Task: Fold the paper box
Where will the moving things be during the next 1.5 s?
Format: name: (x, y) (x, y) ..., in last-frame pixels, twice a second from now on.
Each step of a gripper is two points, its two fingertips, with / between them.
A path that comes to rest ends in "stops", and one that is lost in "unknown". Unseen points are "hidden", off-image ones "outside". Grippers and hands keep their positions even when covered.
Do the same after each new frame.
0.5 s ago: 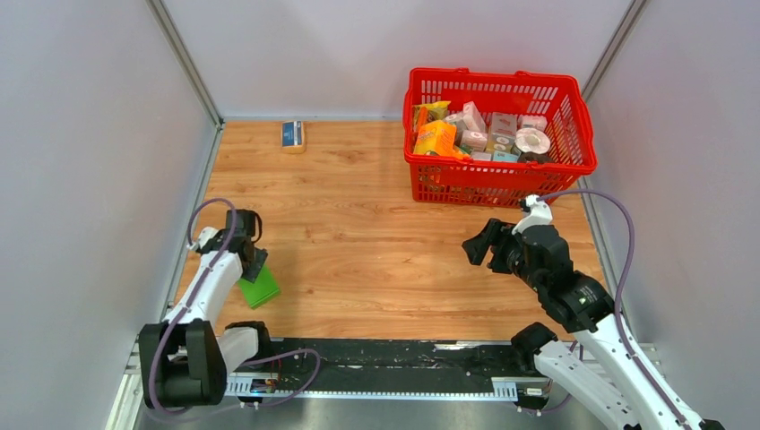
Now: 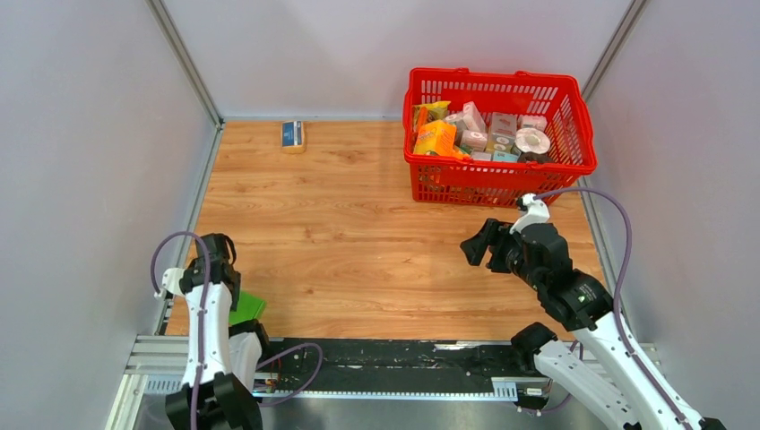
robot's left gripper: (228, 304)/(230, 291) (243, 273)/(244, 270) (232, 290)/(233, 286) (217, 298)/(219, 287)

